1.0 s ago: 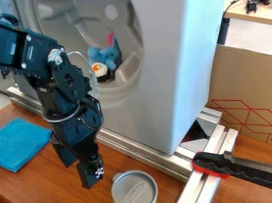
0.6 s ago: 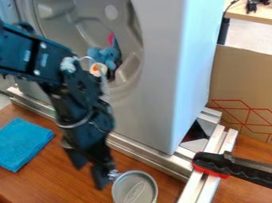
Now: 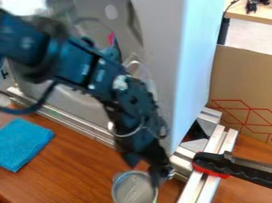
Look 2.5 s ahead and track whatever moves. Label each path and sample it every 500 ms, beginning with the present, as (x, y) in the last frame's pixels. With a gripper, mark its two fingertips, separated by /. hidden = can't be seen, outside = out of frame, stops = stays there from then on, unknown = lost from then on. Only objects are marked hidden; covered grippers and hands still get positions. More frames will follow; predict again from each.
silver tin can: (135, 191) (135, 191) (135, 191) (123, 199) (118, 201) (117, 201)
black robot gripper: (132, 167)/(155, 188) (142, 163)/(167, 181) (139, 175)/(163, 195) (125, 192)/(150, 201) (117, 190)/(143, 199) (111, 173)/(136, 190)

